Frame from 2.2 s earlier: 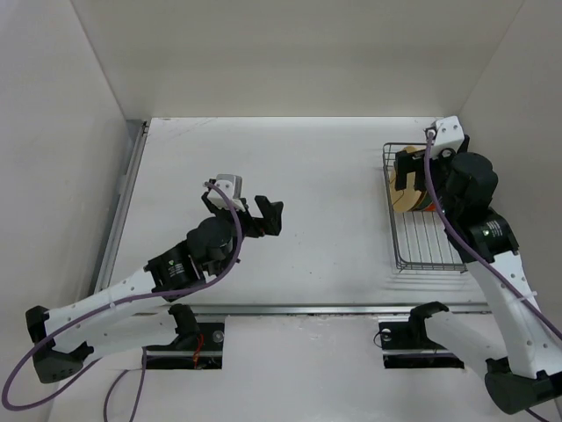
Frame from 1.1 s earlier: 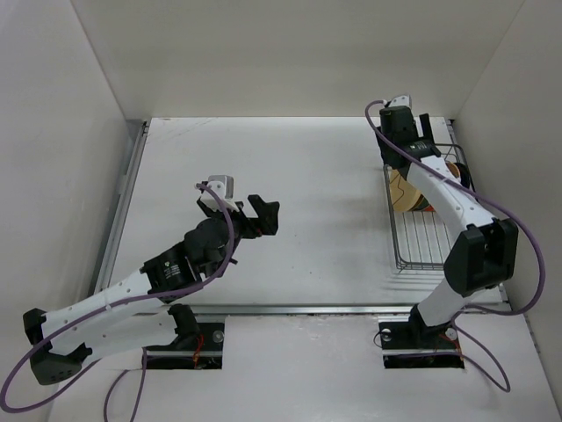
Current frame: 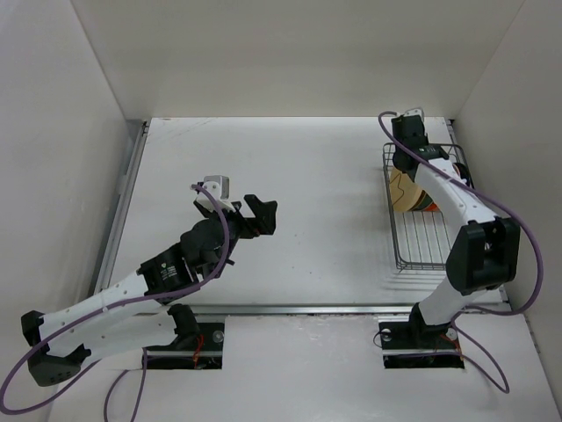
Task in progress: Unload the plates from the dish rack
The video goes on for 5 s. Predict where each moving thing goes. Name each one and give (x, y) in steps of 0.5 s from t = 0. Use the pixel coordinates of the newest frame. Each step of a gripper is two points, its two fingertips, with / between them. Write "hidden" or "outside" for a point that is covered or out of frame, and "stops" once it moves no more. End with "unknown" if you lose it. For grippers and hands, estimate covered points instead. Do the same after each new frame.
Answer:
large tan plate: (407, 181) (410, 178) (411, 162) (366, 174) (346, 200) (336, 196) (305, 186) (277, 193) stops
robot's left gripper: (240, 202)/(275, 201) (240, 202)/(275, 201) (241, 202)/(276, 202) (267, 201)/(300, 208) (288, 198)/(313, 205) (308, 200)/(310, 201) (263, 184)/(266, 183) (252, 202)/(254, 201) (253, 208)/(261, 204) (245, 214)/(266, 202) (248, 197)/(270, 190)
robot's right gripper: (425, 165)/(427, 164) (433, 161)/(435, 160) (456, 142)/(459, 141) (385, 160)/(387, 159) (366, 179)/(368, 177) (356, 193)/(371, 175) (370, 179)/(401, 165) (389, 163)/(425, 156) (403, 159)/(442, 155) (423, 161)/(458, 154) (426, 174)/(439, 171)

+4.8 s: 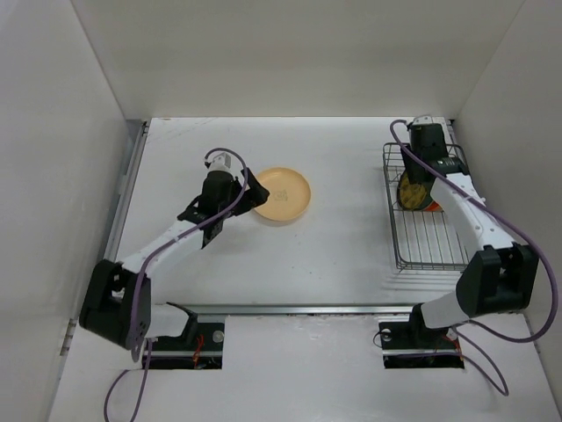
yellow patterned plate with dark rim: (413, 187) (413, 187) (413, 187) (413, 186) (421, 176) (416, 159) (353, 193) (338, 213) (336, 221) (295, 183) (221, 176)
robot's left gripper: (245, 201)/(267, 192) (248, 198)/(270, 192) (248, 198)/(270, 193) (248, 198)/(270, 192) (248, 198)/(269, 192) (262, 196)/(282, 194) (295, 210)/(309, 216) (304, 209)/(315, 215) (314, 218)/(315, 219) (279, 192)/(281, 192) (209, 194)/(211, 192)
robot's right gripper: (423, 174)/(444, 168) (427, 178)/(437, 175) (428, 182)/(433, 181) (428, 178)/(429, 178) (436, 170)/(437, 170) (441, 157)/(442, 157) (368, 184)/(369, 184) (353, 201)/(354, 200) (350, 209)/(354, 203) (349, 214)/(368, 193) (368, 189)/(396, 173)

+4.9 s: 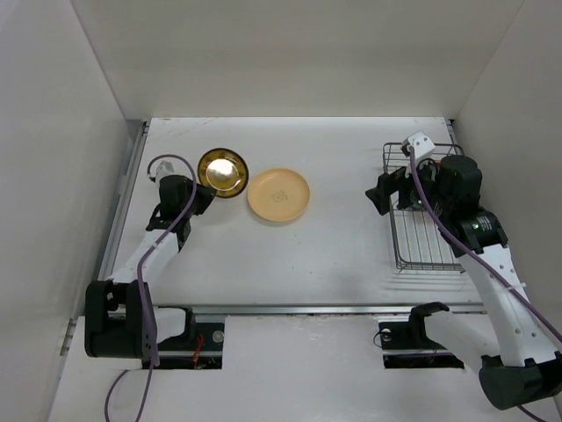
yellow patterned plate with dark rim: (223, 173) (212, 188) (214, 199) stops
blue patterned plate: (422, 187) (422, 187) (422, 187) (422, 187) (422, 187) (422, 187) (422, 187) (422, 187) (422, 187) (427, 183) (445, 150)
robot's left gripper: (214, 191)/(215, 189) (205, 206)/(206, 204) (208, 215)/(209, 213) (209, 219)/(213, 210) (207, 225)/(216, 207) (197, 196)/(208, 180) (204, 199)/(214, 185) (205, 198)/(215, 184) (205, 198)/(215, 185) (205, 198)/(215, 185) (214, 192)/(224, 182)
robot's right gripper: (366, 191)/(393, 174) (378, 183)/(408, 170) (401, 168)/(437, 163) (417, 165)/(454, 166) (432, 165)/(468, 166) (432, 172)/(452, 170) (429, 177)/(443, 175) (434, 178)/(446, 177) (439, 181)/(442, 181) (446, 177)/(448, 177) (469, 150)/(470, 150)

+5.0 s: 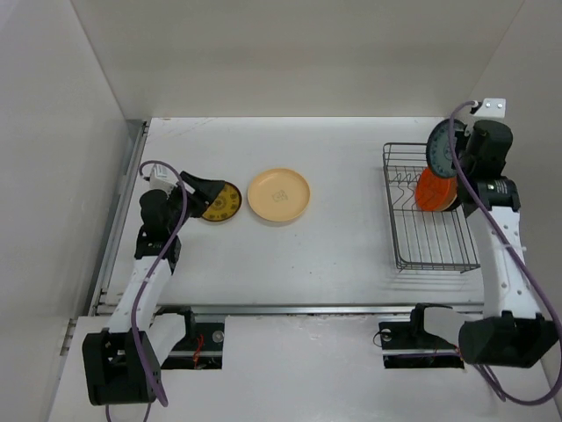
blue patterned plate: (446, 149) (368, 175) (344, 199) (339, 204) (338, 203) (333, 226) (280, 191) (234, 189) (211, 195) (207, 201) (207, 204)
robot's left gripper: (214, 192)/(224, 182) (278, 186)/(287, 190) (308, 198)/(316, 204) (321, 207)/(322, 208) (321, 206)/(322, 206) (317, 227)/(319, 227) (274, 205)/(276, 204) (223, 205)/(224, 204) (206, 209)/(207, 207) (204, 215)/(205, 213) (204, 218)/(205, 216)
robot's right gripper: (469, 150)/(470, 150) (382, 172)/(383, 171) (362, 187)/(363, 186) (359, 192)/(359, 191) (354, 203)/(376, 184) (367, 187)/(394, 171) (370, 186)/(398, 172) stops

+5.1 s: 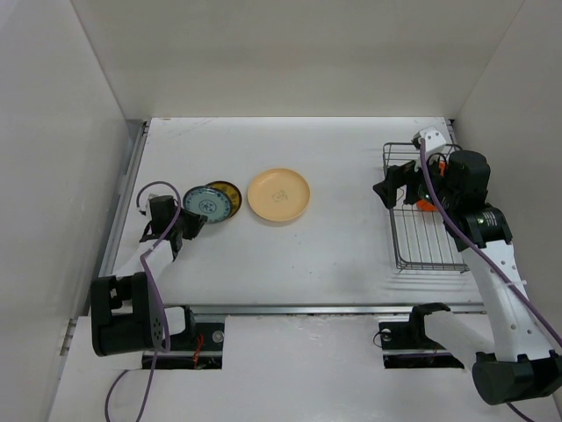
blue patterned plate: (207, 205) (208, 206) (211, 205) (214, 203) stops
orange plate: (432, 188) (432, 188) (432, 188) (432, 188) (432, 188) (432, 188) (432, 188) (432, 188) (441, 175) (447, 160) (377, 173)
robot's left gripper: (204, 219)/(205, 217) (204, 220)/(205, 218) (202, 226)/(209, 211) (202, 225)/(212, 205) (236, 192)/(250, 186) (246, 192)/(260, 190) (247, 193)/(261, 192) (247, 195)/(262, 194) (247, 195)/(262, 194) (249, 194)/(264, 193) (278, 196)/(289, 203)
robot's right gripper: (374, 185)/(402, 172) (375, 185)/(403, 171) (375, 186)/(403, 172) (378, 184)/(407, 172) (422, 173)/(456, 172) (436, 162)/(461, 162) (440, 172)/(458, 172) (445, 187)/(450, 187) (450, 182)/(452, 182) (466, 164)/(468, 164) (393, 174)/(395, 174)

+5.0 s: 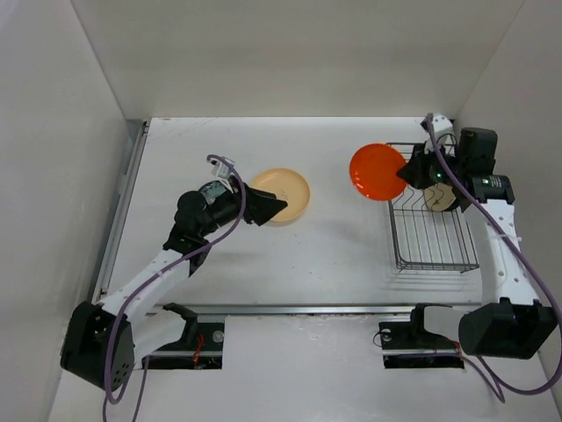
orange plate: (378, 171) (343, 204) (338, 212) (284, 200) (222, 187) (214, 202) (212, 204) (218, 200) stops
robot's left gripper: (275, 195)/(286, 201) (303, 198)/(314, 206) (320, 205)/(322, 206) (276, 186)/(278, 186) (212, 197)/(214, 195) (204, 212)/(206, 210) (202, 214)/(205, 210) (199, 220)/(214, 197) (211, 204)/(229, 185) (225, 197)/(243, 185) (225, 194)/(243, 184)
robot's right gripper: (398, 172)/(399, 171) (360, 197)/(360, 196) (353, 206)/(355, 202) (353, 202)/(372, 183) (370, 178)/(398, 164) (374, 175)/(403, 162) (375, 174)/(404, 162) (376, 173)/(406, 162) (425, 165)/(461, 167) (440, 180)/(474, 182) (437, 187)/(461, 187)

